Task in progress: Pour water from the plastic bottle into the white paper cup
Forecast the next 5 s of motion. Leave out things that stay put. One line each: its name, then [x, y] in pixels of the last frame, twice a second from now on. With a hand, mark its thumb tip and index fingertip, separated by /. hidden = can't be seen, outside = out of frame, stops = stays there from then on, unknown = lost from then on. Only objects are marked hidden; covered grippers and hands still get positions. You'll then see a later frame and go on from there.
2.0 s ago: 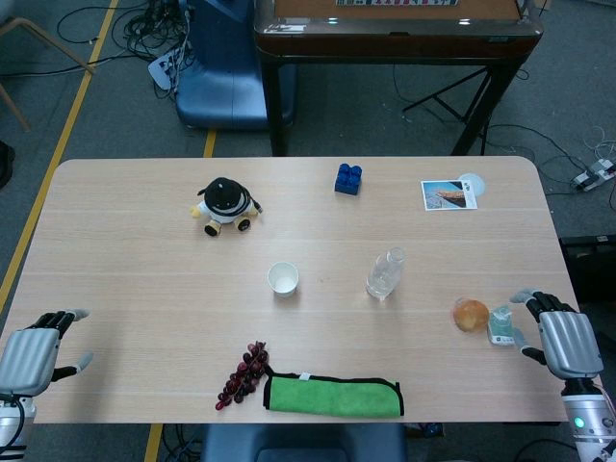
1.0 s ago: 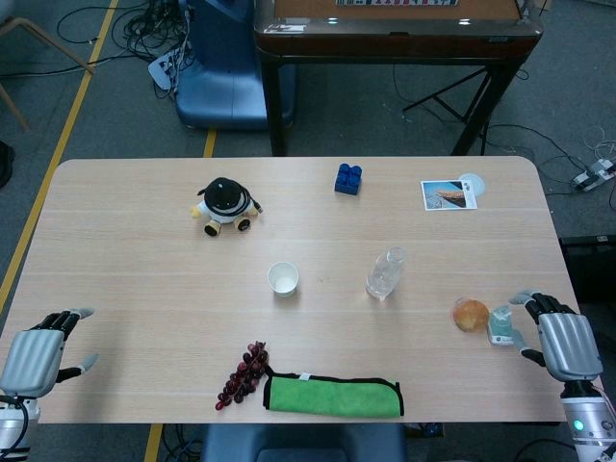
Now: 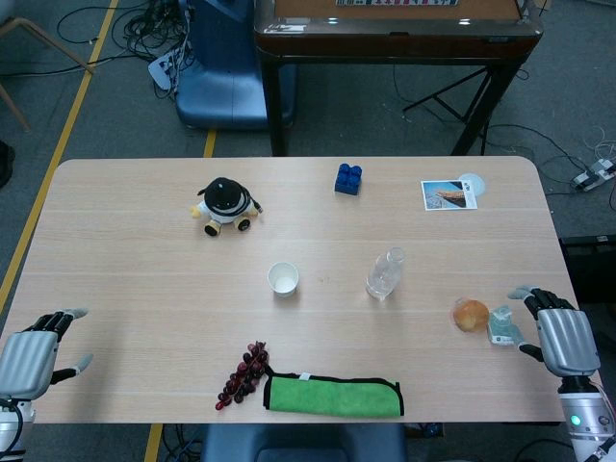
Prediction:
clear plastic bottle: [385, 274] [385, 274] [385, 274] [385, 274] [385, 274] [385, 274] [381, 275] [375, 278] [370, 278] [361, 270] [344, 261]
right hand: [510, 324]/[507, 296] [494, 332]/[498, 282] [457, 297]/[464, 256] [427, 291]/[430, 249] [408, 293]/[409, 252] [389, 293]/[392, 248] [375, 295]/[374, 254] [366, 295]/[362, 259] [360, 294]/[356, 261] [347, 286]/[349, 254] [331, 278]/[331, 243]

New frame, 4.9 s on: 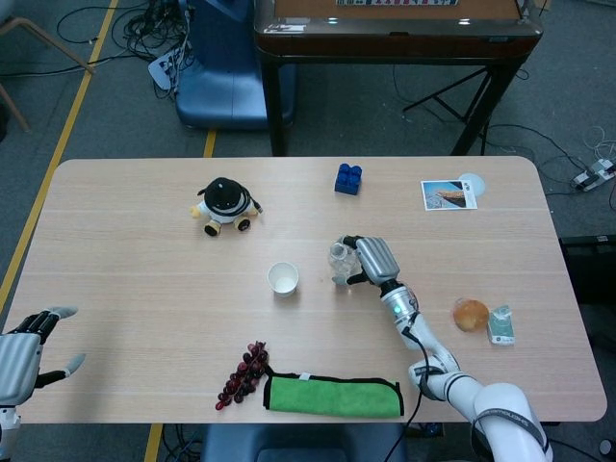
clear plastic bottle: [346, 262] [332, 260] [327, 255] [333, 249] [336, 248] [337, 247] [339, 246] [336, 245] stops
right hand: [332, 279]/[334, 244] [327, 276]/[321, 241] [328, 271]/[315, 238] [334, 266]/[319, 234] [334, 264]/[319, 235] [336, 262]/[319, 235] [336, 260]/[319, 236] [334, 259]/[316, 236] stops

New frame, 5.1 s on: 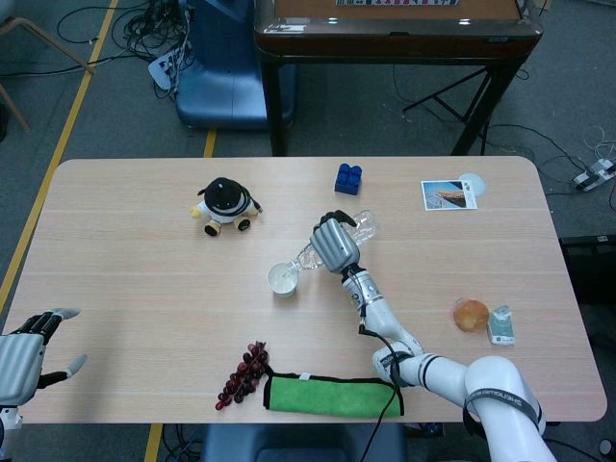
clear plastic bottle: [336, 241] [337, 247] [335, 253] [337, 259] [351, 266] [359, 270] stops
left hand: [86, 355]/[81, 311] [86, 356]/[80, 311] [86, 356]/[80, 311] [88, 357]/[82, 312] [89, 357]/[83, 314] [88, 358]/[84, 315] [88, 359]/[83, 315] [89, 359]/[84, 315] [92, 360]/[88, 318] [98, 361]/[96, 317] [102, 359]/[100, 315]
right hand: [333, 256]/[315, 232] [336, 264]/[321, 233] [334, 271]/[326, 237] [331, 276]/[331, 240] [336, 281]/[342, 245] [343, 285]/[349, 250] [346, 287]/[351, 253] [350, 288]/[351, 252] [370, 288]/[368, 243] [412, 295]/[405, 249] [463, 315]/[456, 264]

